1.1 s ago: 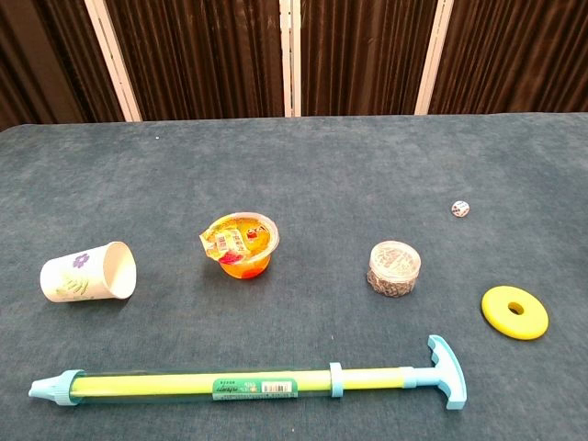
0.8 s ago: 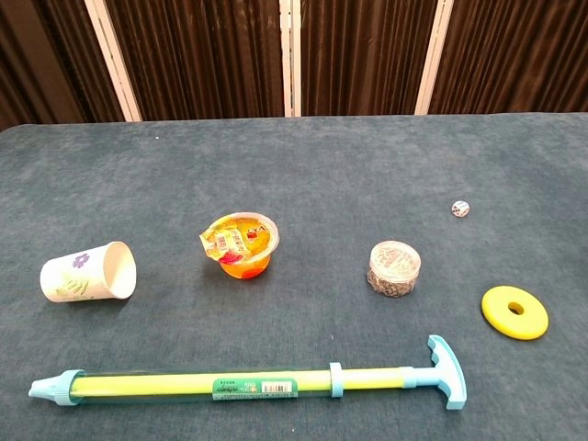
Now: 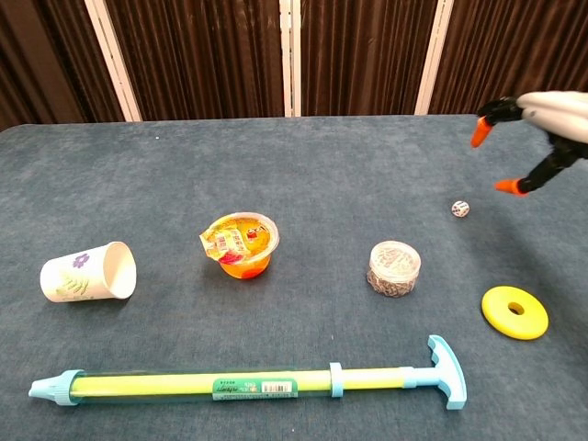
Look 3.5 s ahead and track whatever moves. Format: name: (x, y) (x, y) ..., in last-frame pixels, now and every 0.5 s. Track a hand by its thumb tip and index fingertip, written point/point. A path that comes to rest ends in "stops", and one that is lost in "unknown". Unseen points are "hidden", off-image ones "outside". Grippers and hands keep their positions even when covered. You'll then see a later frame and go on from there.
small white die: (460, 209) (460, 209) (460, 209) (460, 209) (459, 209) (454, 187) (509, 160) (516, 205)
right robot hand: (497, 186)/(474, 144) (481, 202)/(460, 172) (475, 210)/(459, 186) (471, 216)/(459, 196) (464, 215)/(457, 200) (458, 192)/(454, 177) (517, 162)/(508, 141) outside

